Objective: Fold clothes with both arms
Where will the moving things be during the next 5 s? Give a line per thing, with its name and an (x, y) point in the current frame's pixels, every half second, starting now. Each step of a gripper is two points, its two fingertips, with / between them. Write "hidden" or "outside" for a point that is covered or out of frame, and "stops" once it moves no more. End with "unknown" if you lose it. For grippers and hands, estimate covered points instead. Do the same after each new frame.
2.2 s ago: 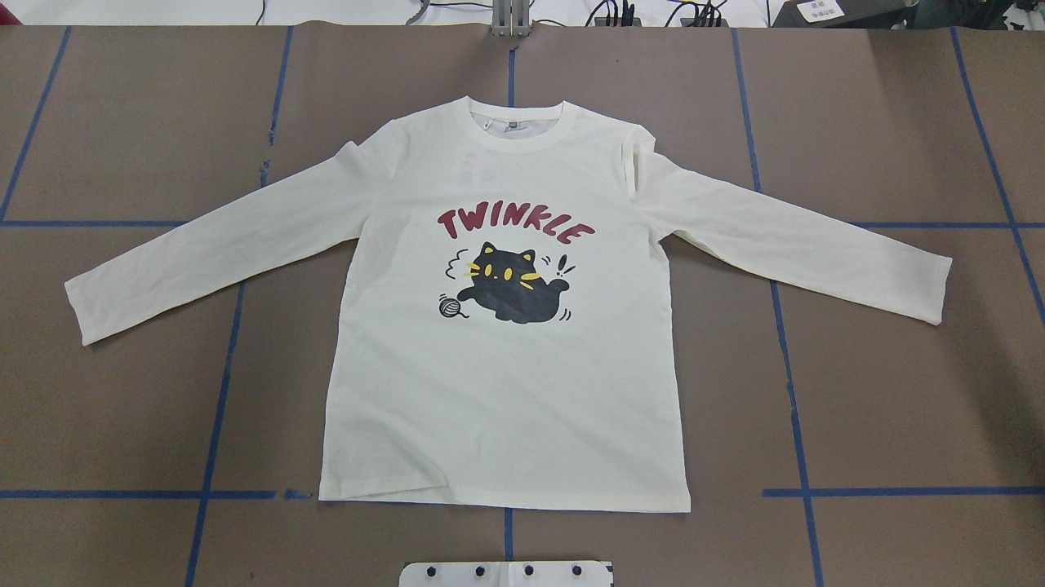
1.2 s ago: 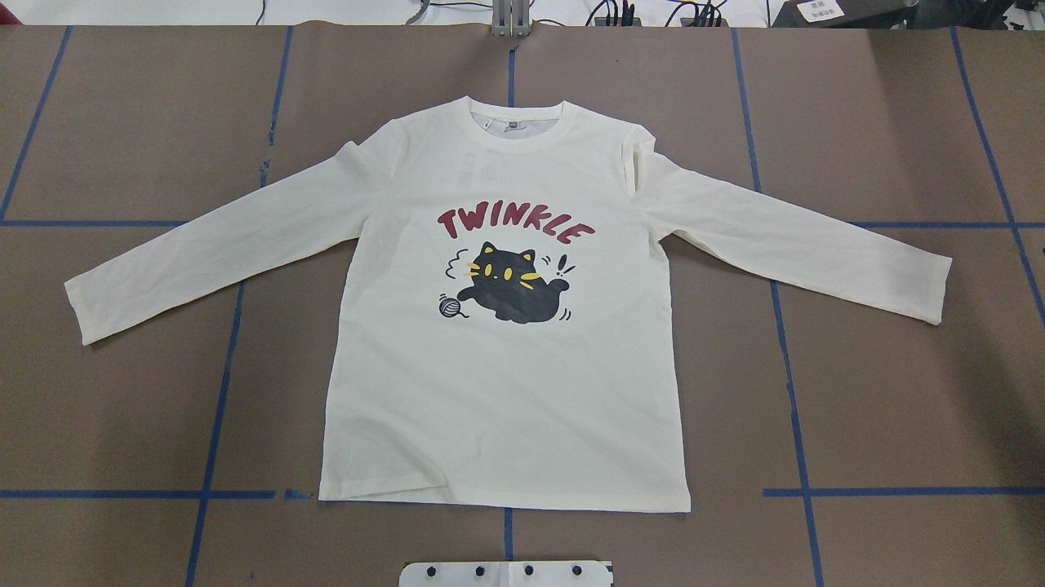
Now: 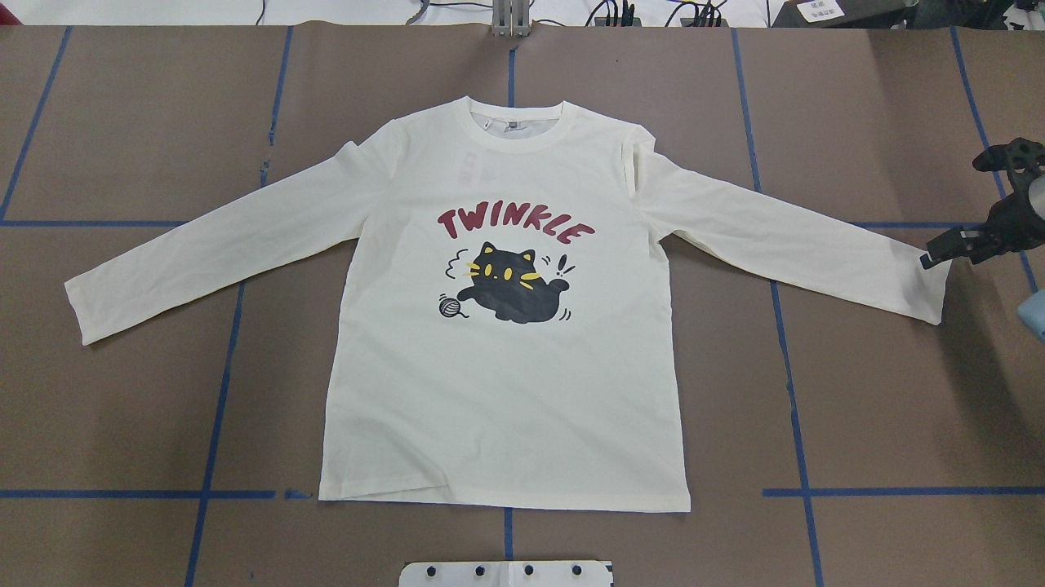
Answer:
white long-sleeved cat shirt: (508, 295) (503, 295) (499, 295) (489, 297) (477, 298) (467, 300) stops
robot's left gripper: outside outside outside outside outside outside outside outside/(21, 277) (31, 269)/(75, 265) (52, 272)/(91, 269) (64, 281)/(99, 280)
robot's right gripper: (924, 266)/(967, 262) (927, 261)/(928, 261) (837, 241)/(838, 241) (620, 182)/(621, 182) (397, 185)/(399, 186) (336, 232)/(354, 236) (302, 200)/(366, 222) (450, 178)/(510, 205) (539, 171)/(595, 201) (551, 174)/(606, 203) (551, 174)/(607, 204)

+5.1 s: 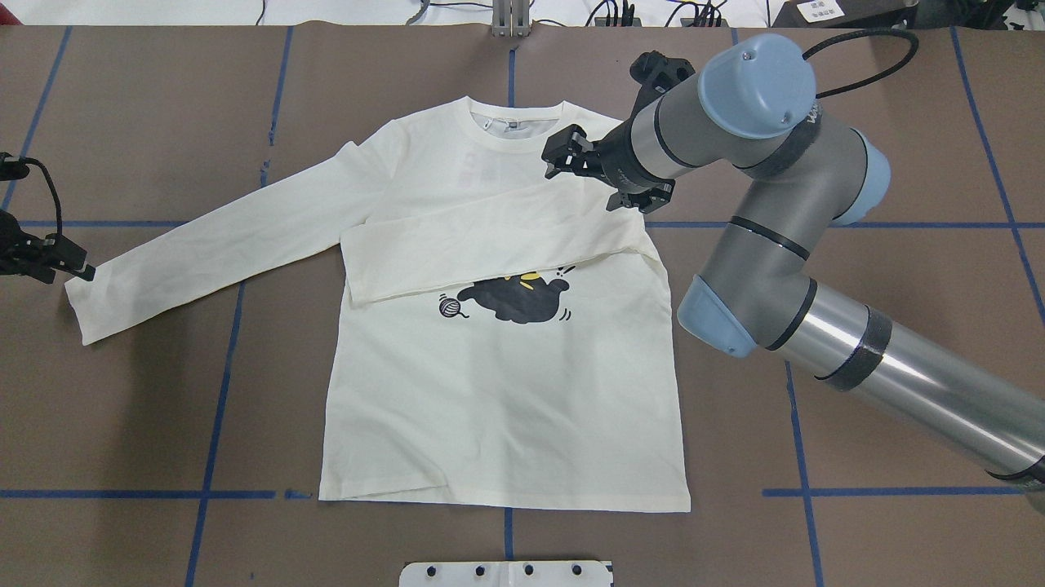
white long-sleeved cat shirt: (467, 300) (467, 300) (467, 300) (467, 300) (468, 300) (479, 302) (500, 307) (509, 311) stops
robot's left gripper: (65, 282)/(100, 280) (66, 285)/(100, 284) (66, 287)/(98, 285) (71, 288)/(94, 287) (98, 279)/(99, 279) (180, 249)/(181, 249) (460, 185)/(461, 184) (652, 181)/(654, 180) (652, 214)/(678, 200) (566, 209)/(604, 186) (458, 228)/(492, 209)
robot's right gripper: (551, 174)/(607, 203) (551, 172)/(607, 202) (550, 172)/(606, 201) (547, 170)/(603, 200) (546, 168)/(603, 199) (572, 165)/(629, 196) (637, 176)/(694, 204) (685, 172)/(742, 198) (697, 173)/(754, 198) (696, 230)/(753, 253) (636, 370)/(691, 396)

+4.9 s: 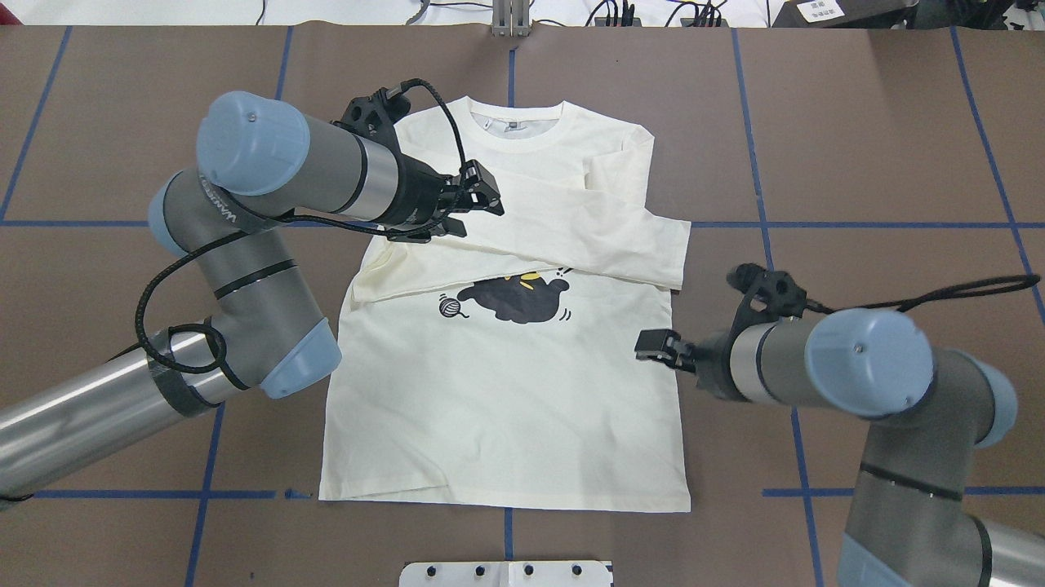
robot's left gripper: (470, 227)/(504, 206) (429, 228)/(465, 208) (425, 230)/(463, 209) (424, 231)/(463, 210) (423, 231)/(462, 210) (353, 306)/(393, 285) (312, 437)/(353, 415) (329, 491)/(365, 471) (340, 504)/(369, 489) (338, 511)/(366, 496) (343, 510)/(358, 502)
robot's right gripper: (644, 349)/(700, 374) (624, 454)/(674, 480) (644, 492)/(691, 517) (661, 496)/(704, 518) (683, 506)/(684, 507) (688, 508)/(689, 508) (708, 509)/(709, 509) stops

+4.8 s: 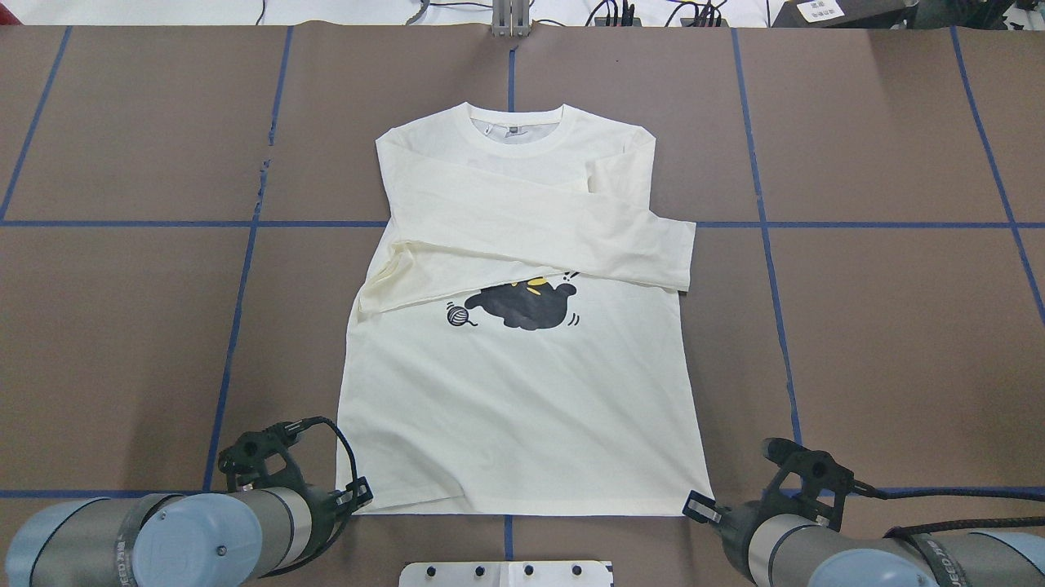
white long-sleeved cat shirt: (521, 320) (522, 321) (527, 337) (524, 350) (524, 320) (522, 276) (520, 250) (518, 244) stops
robot's left gripper: (338, 511)/(361, 499) (354, 510)/(355, 510) (347, 536)/(348, 535) (355, 550)/(357, 549) (391, 404)/(393, 403) (379, 274)/(381, 273) (373, 190)/(374, 189) (364, 168)/(365, 167) (358, 169)/(359, 168) (351, 170)/(370, 158) (348, 168)/(374, 149)
robot's right gripper: (709, 509)/(709, 510) (708, 509)/(709, 510) (727, 520)/(727, 520) (726, 504)/(726, 504) (682, 376)/(682, 377) (692, 227)/(693, 227) (675, 168)/(676, 168) (675, 150)/(676, 150) (673, 150)/(675, 151) (650, 148)/(680, 161) (679, 241)/(717, 264)

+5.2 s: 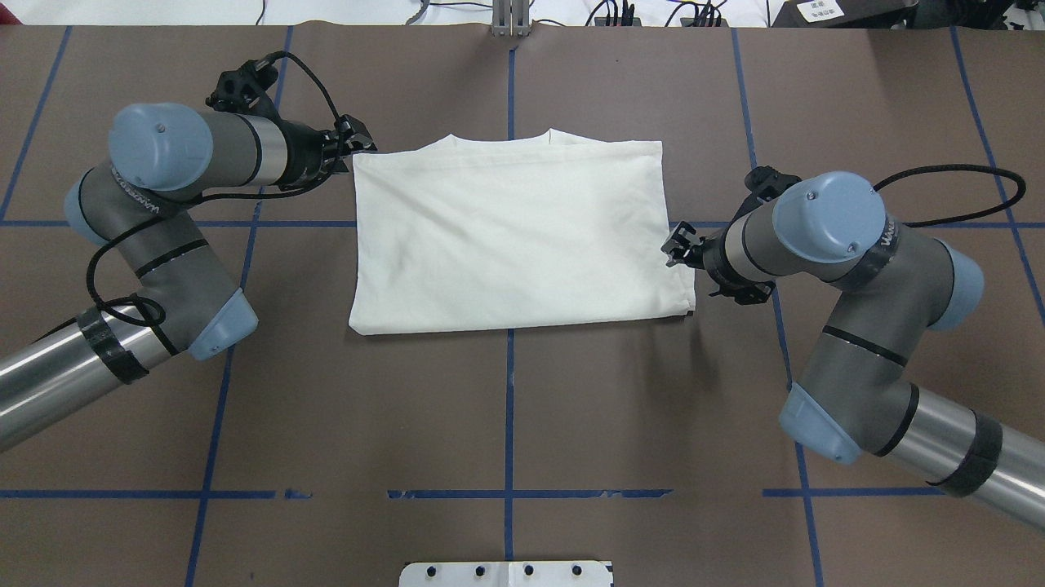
white long-sleeved cat shirt: (516, 236) (516, 236) (516, 237) (518, 239) (534, 253) (595, 357) (631, 426) stops
robot's left gripper: (350, 167)/(376, 147) (350, 164)/(375, 146) (348, 166)/(374, 147) (348, 167)/(374, 148) (352, 165)/(377, 146) (370, 153)/(395, 131) (400, 164)/(424, 134) (403, 278)/(431, 243) (420, 349)/(450, 316) (436, 370)/(465, 340) (443, 384)/(468, 358)
robot's right gripper: (673, 263)/(711, 289) (668, 278)/(705, 304) (661, 284)/(688, 304) (674, 303)/(681, 307) (697, 334)/(697, 334) (729, 491)/(729, 491) outside (683, 492)/(749, 533) (679, 279)/(733, 321) (688, 254)/(742, 294) (685, 253)/(738, 292)

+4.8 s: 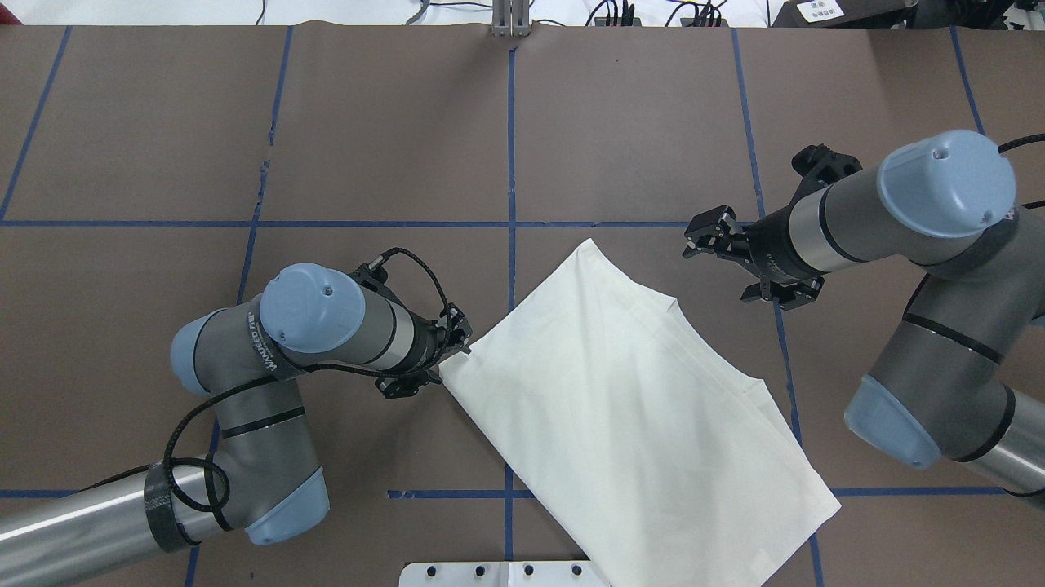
white long-sleeved cat shirt: (632, 427) (633, 427) (577, 373) (537, 320) (515, 286) (513, 282) (513, 282) (513, 282) (513, 283) (516, 285) (521, 290)
robot's left gripper: (441, 376)/(469, 348) (449, 378)/(461, 366) (420, 262)/(422, 260) (439, 127)/(441, 125) (424, 136)/(447, 110) (416, 156)/(446, 124) (418, 158)/(447, 126) (421, 161)/(450, 128) (425, 164)/(454, 131) (432, 204)/(461, 170) (411, 371)/(444, 338)
robot's right gripper: (688, 254)/(741, 294) (678, 250)/(731, 290) (670, 248)/(723, 287) (634, 244)/(688, 282) (588, 288)/(642, 326) (568, 345)/(619, 379) (576, 357)/(623, 388) (585, 365)/(621, 389) (606, 378)/(610, 380) (609, 379)/(612, 381) (614, 383)/(617, 385)

